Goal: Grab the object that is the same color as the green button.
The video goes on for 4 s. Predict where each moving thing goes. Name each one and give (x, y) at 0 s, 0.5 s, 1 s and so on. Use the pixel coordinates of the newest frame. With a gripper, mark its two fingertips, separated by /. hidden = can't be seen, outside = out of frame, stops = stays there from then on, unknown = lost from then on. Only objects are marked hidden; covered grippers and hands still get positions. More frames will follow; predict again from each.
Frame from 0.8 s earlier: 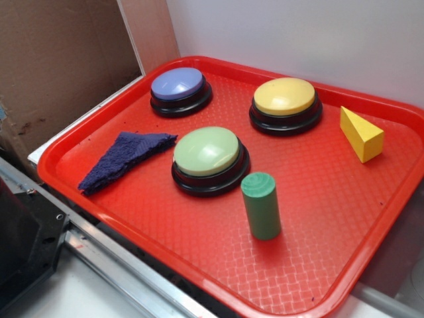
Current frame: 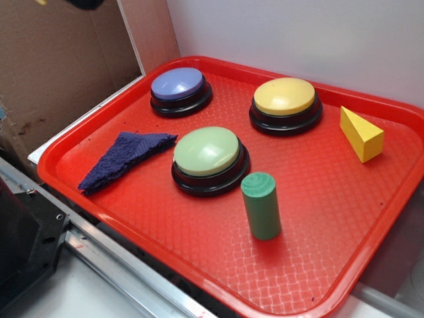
green cylinder: (262, 206) (262, 206) (262, 206) (262, 206) (262, 206) (262, 206) (262, 206) (259, 209) (181, 108)
robot's right gripper: outside (147, 57)/(173, 109) (147, 111)/(167, 148) (173, 115)/(195, 145) (185, 116)/(205, 147) (235, 147)/(252, 182) (260, 202)/(276, 238) (267, 206)/(278, 235) (197, 125)/(213, 147)

